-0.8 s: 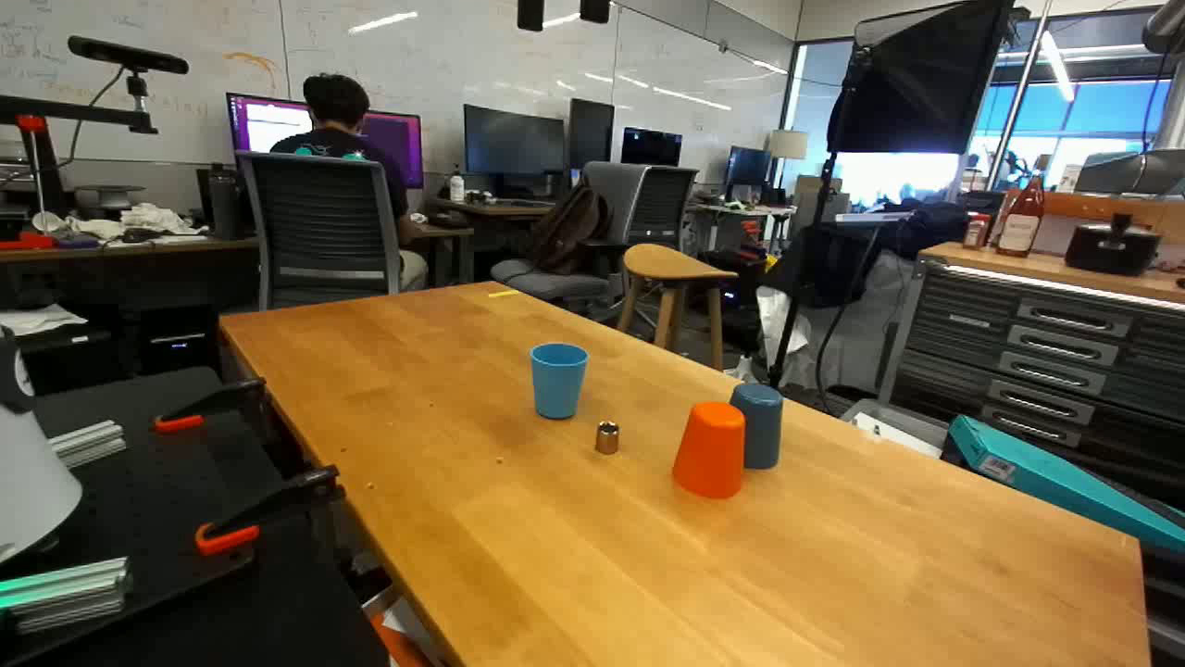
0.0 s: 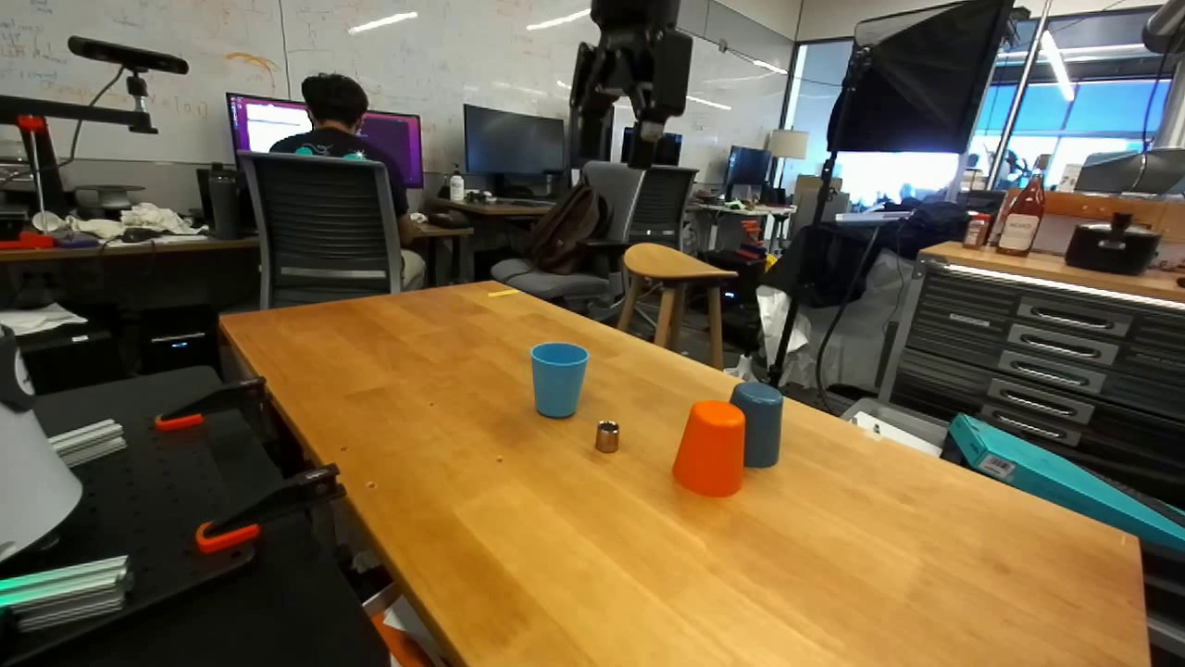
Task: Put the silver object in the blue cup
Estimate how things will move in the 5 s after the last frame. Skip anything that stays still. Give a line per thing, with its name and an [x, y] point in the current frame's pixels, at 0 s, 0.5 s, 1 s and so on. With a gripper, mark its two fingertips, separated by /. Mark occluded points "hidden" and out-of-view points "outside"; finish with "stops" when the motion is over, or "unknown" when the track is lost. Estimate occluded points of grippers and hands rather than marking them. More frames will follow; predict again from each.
small silver metal cylinder: [607, 437] [607, 437] [607, 437] [607, 437] [607, 439] [619, 440] [628, 411] [599, 361] [568, 346] [561, 341] [565, 335]
gripper: [640, 171]/[590, 162] [665, 302]/[623, 282] [643, 366]/[609, 344] [625, 435]/[598, 406] [617, 461]/[595, 433] [620, 463]/[612, 451] [645, 432]/[635, 421] [601, 371]/[590, 360] [566, 363]/[555, 350] [559, 352]/[549, 339] [565, 347]/[556, 335]

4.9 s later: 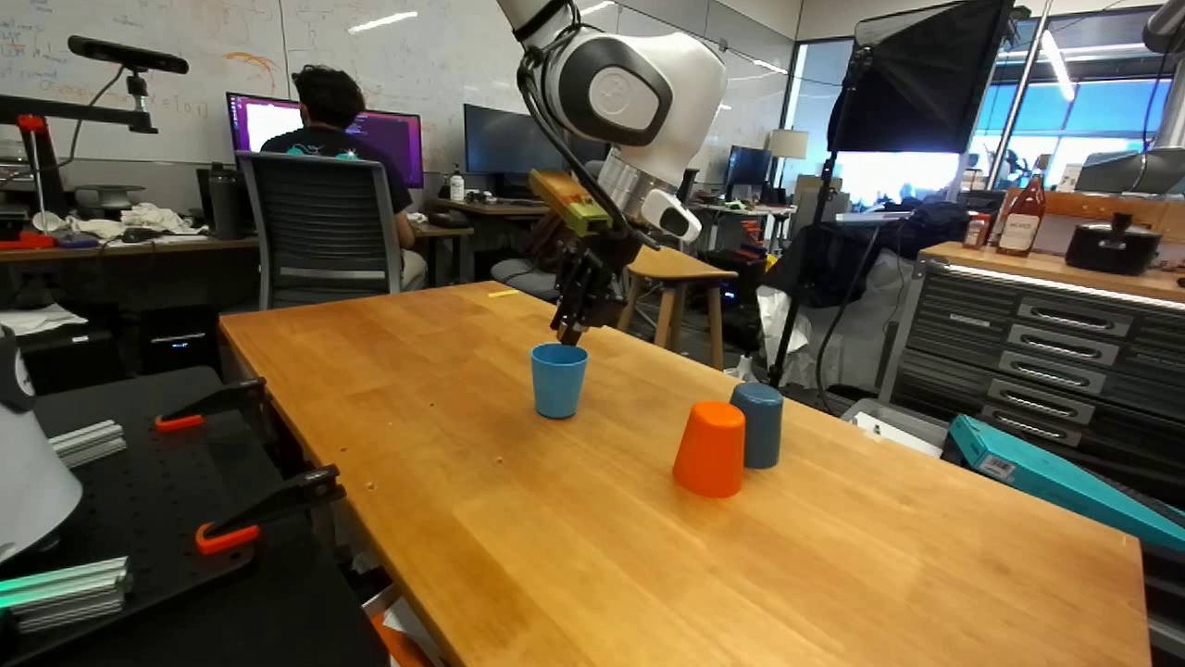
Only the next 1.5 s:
gripper: [567, 346]/[558, 333] [560, 359]/[551, 346] [569, 372]/[551, 346] [576, 341]/[573, 337]

